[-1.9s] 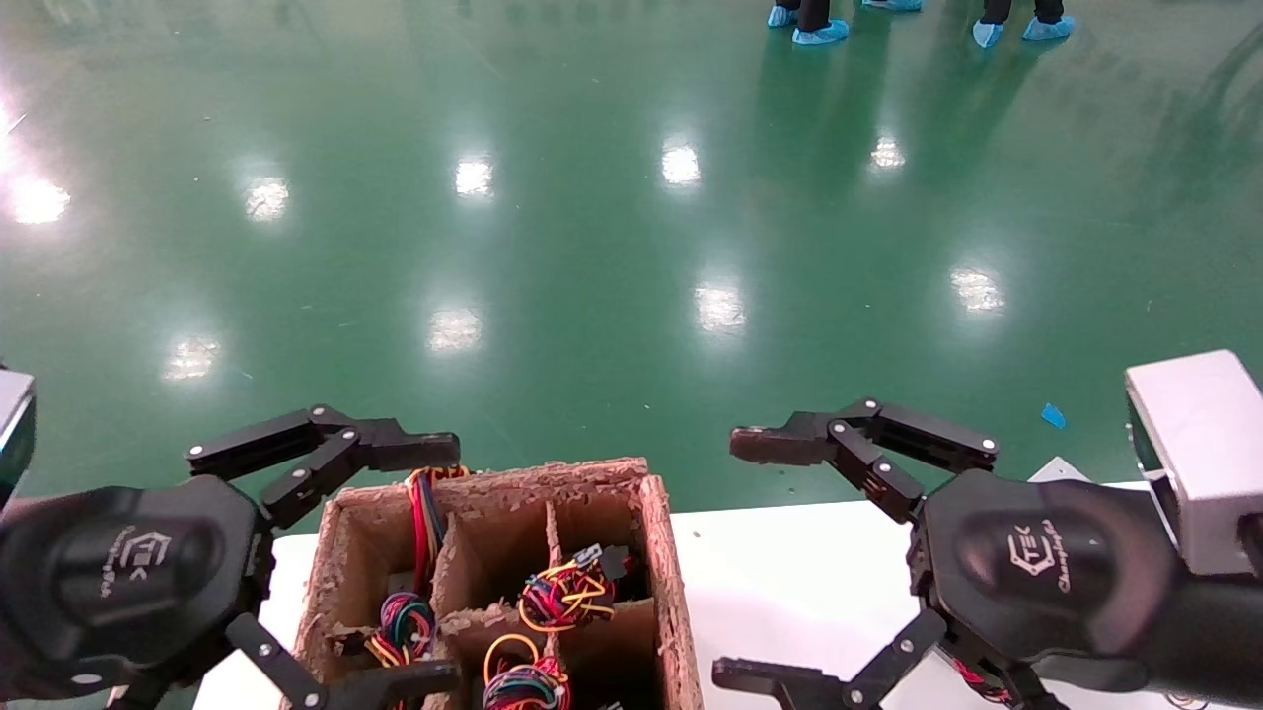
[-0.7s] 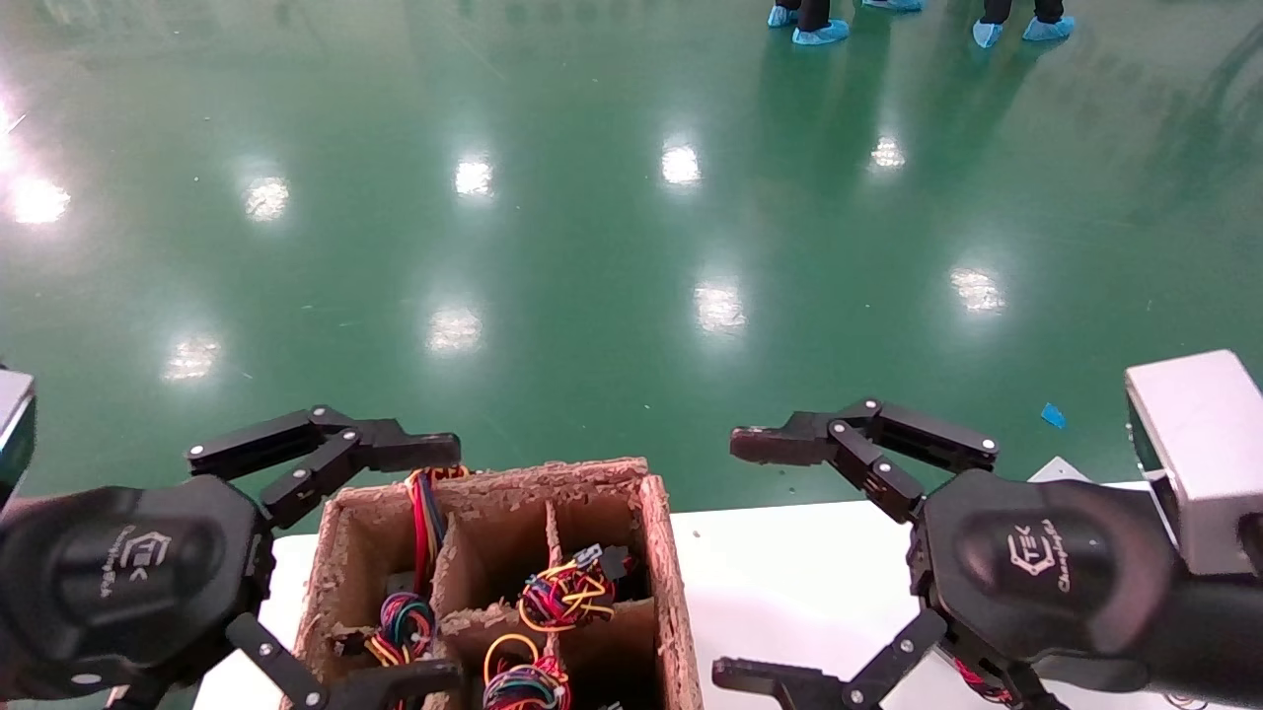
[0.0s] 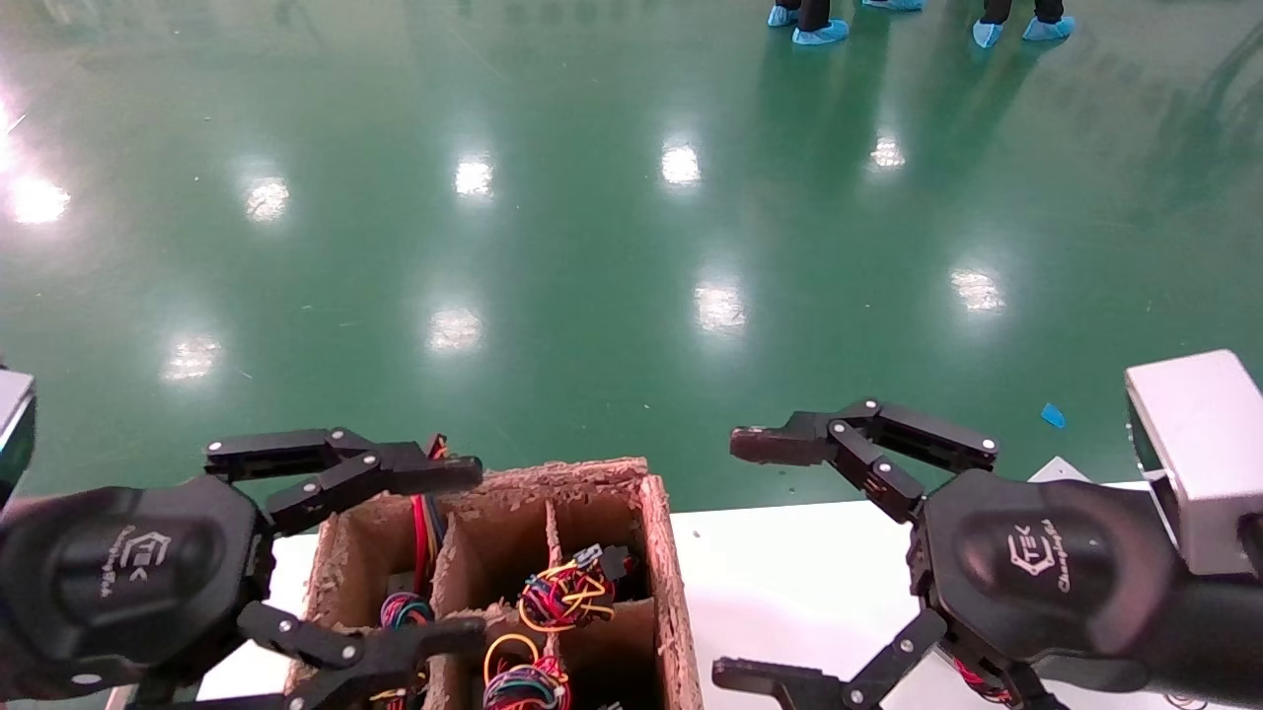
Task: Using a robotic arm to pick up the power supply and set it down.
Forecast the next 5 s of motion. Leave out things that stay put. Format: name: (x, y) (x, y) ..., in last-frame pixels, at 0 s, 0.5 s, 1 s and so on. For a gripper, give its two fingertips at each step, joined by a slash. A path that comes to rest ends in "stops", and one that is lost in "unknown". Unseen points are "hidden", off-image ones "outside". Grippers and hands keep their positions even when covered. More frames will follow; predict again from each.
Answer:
grey power supply with coloured cables: (588, 592) (588, 592) (588, 592) (588, 592) (588, 590) (587, 585) (589, 566) (602, 483) (754, 233) (1129, 288) (1220, 432)
left gripper: (481, 471)/(485, 633) (493, 513)/(499, 580) (491, 538)/(493, 554) stops
right gripper: (732, 444)/(712, 673) (695, 485)/(677, 692) (600, 473)/(568, 621) (558, 491)/(517, 613) (558, 521)/(529, 612) (576, 531)/(559, 592) (563, 487)/(544, 523) (602, 316)/(586, 329) (839, 0)/(821, 0) outside outside

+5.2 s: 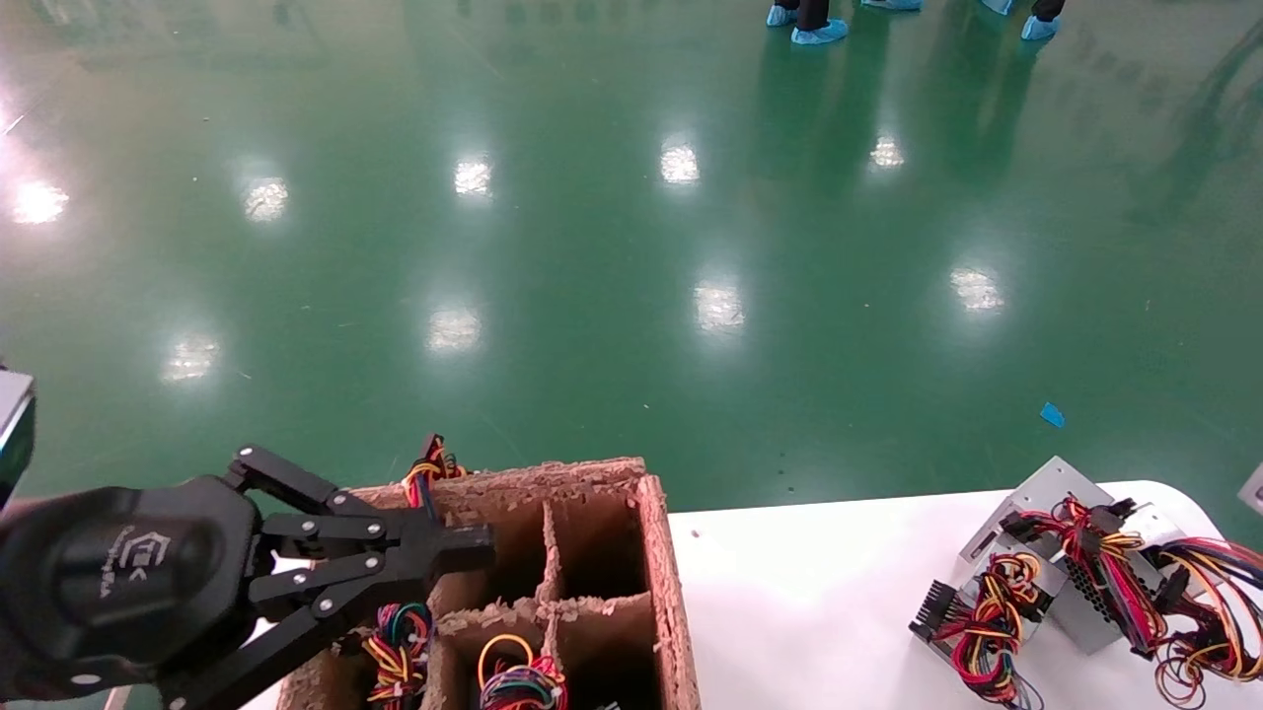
grey power supply with coloured cables: (1257, 489) (1235, 499) (1224, 515) (1228, 530) (1226, 528) (1220, 523) (1210, 519) (1206, 521) (1206, 521) (1206, 521) hidden
left gripper: (491, 538)/(493, 554) (491, 538)/(493, 554) (491, 538)/(493, 554) (491, 538)/(493, 554) (491, 538)/(493, 554) (491, 538)/(493, 554) (491, 538)/(493, 554) (491, 538)/(493, 554) (492, 531)/(496, 561) (488, 504)/(493, 591) (474, 467)/(479, 642)
right gripper: outside outside outside outside outside outside outside outside (1143, 339)/(1061, 390) (969, 348)/(911, 448) (811, 393)/(777, 566)

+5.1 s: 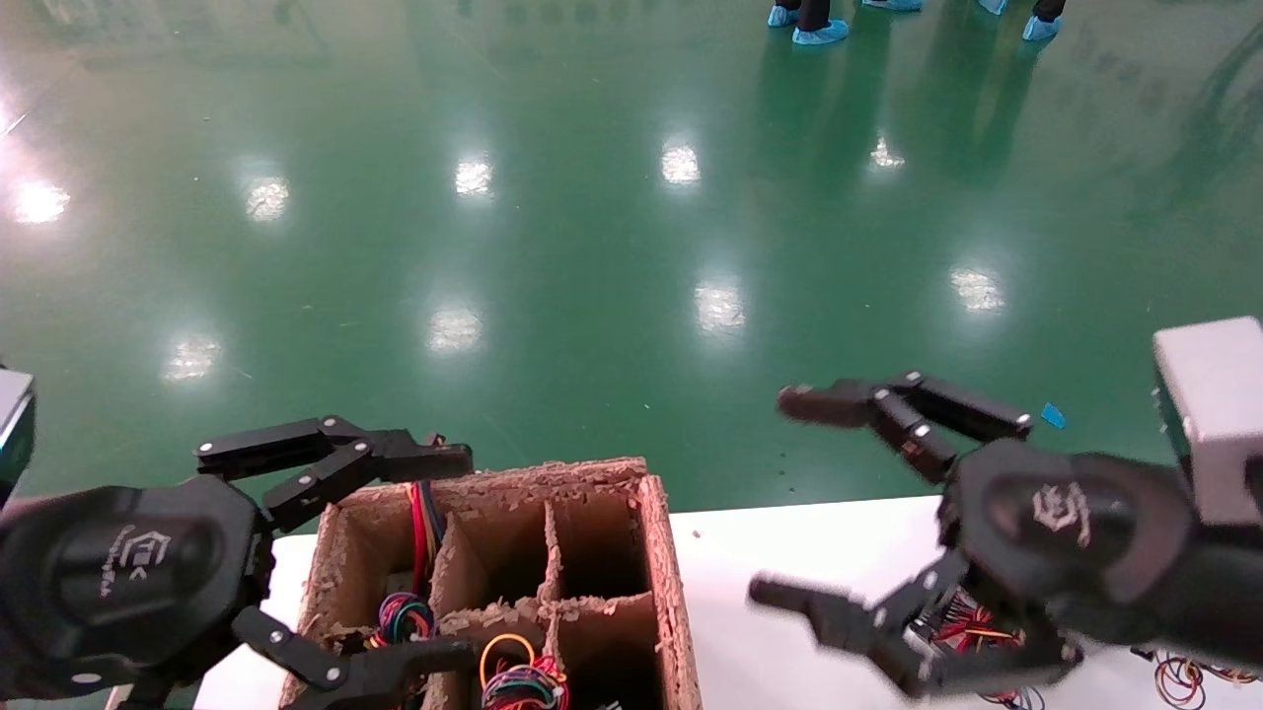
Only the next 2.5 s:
left gripper: (472, 460)/(476, 653) (458, 448)/(462, 674) stops
right gripper: (780, 402)/(750, 590) (718, 460)/(703, 698) (725, 450)/(708, 681) (731, 444)/(712, 673) stops

